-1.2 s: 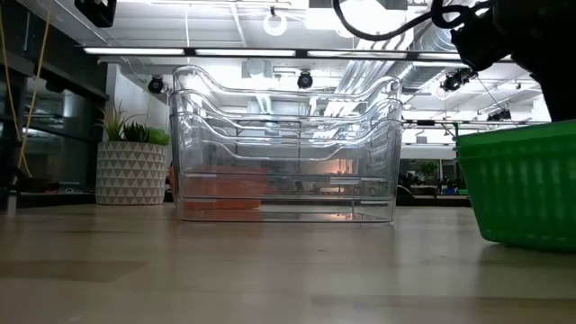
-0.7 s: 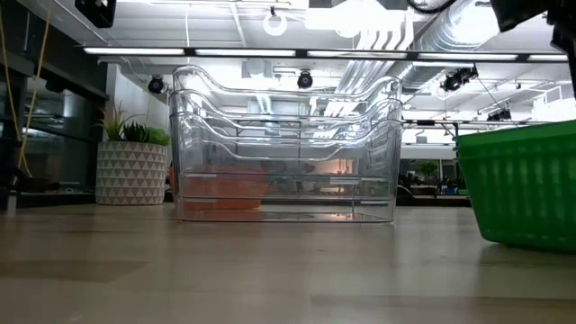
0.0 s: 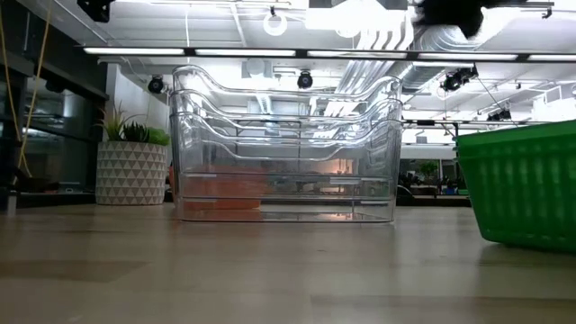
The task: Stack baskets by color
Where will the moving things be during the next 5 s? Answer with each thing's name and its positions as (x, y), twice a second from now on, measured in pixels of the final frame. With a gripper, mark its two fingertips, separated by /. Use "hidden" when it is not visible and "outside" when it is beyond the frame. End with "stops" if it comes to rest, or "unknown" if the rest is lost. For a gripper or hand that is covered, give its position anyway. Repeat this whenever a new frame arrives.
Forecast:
robot's left gripper: outside outside (143, 5)/(143, 5) (143, 67)/(143, 67) (137, 68)/(137, 68) stops
robot's right gripper: (416, 12)/(415, 26) (391, 12)/(391, 13) (387, 22)/(387, 22) (388, 24)/(388, 24) (394, 39)/(394, 39) (422, 64)/(422, 64) (438, 95)/(438, 95) (441, 112)/(441, 112) (441, 125)/(441, 125) stops

